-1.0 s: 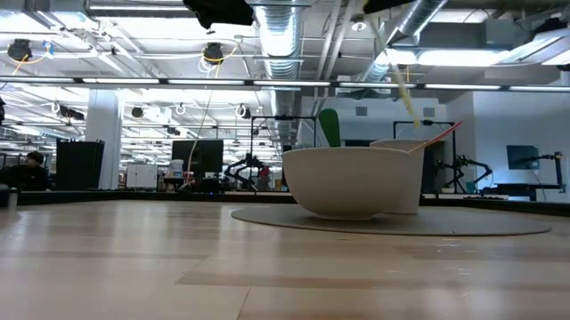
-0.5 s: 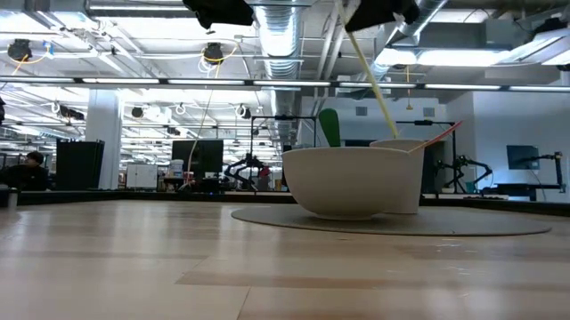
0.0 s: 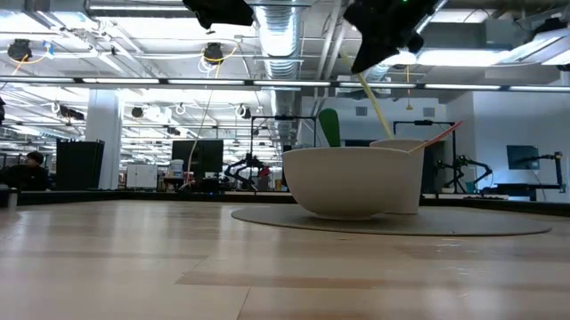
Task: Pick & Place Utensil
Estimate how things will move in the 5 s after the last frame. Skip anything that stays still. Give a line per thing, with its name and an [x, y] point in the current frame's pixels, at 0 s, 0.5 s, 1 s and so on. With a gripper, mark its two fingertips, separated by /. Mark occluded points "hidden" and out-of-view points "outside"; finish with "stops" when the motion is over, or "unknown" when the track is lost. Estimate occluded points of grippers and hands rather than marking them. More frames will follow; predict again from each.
yellow plastic straw: [380, 118] [380, 122] [379, 126] [372, 129] stops
robot's left gripper: [252, 23]/[251, 16] [252, 23]/[251, 16] [252, 23]/[251, 16] [252, 23]/[251, 16] [243, 9]/outside [165, 6]/outside [129, 4]/outside [140, 24]/[129, 15] [148, 37]/[138, 28] [148, 36]/[139, 27] [154, 60]/[147, 52]
robot's right gripper: [354, 71]/[354, 71] [352, 81]/[352, 81] [354, 82]/[354, 82] [351, 80]/[356, 81] outside/[366, 1] outside [427, 35]/[427, 37] [452, 48]/[452, 52] [461, 21]/[457, 25] [450, 46]/[446, 50] [438, 80]/[436, 83]

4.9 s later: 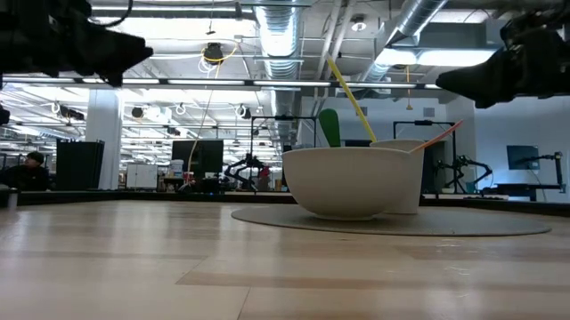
robot's left gripper: [153, 52]/[145, 44] [157, 77]/[149, 69] [159, 89]/[152, 81] stops

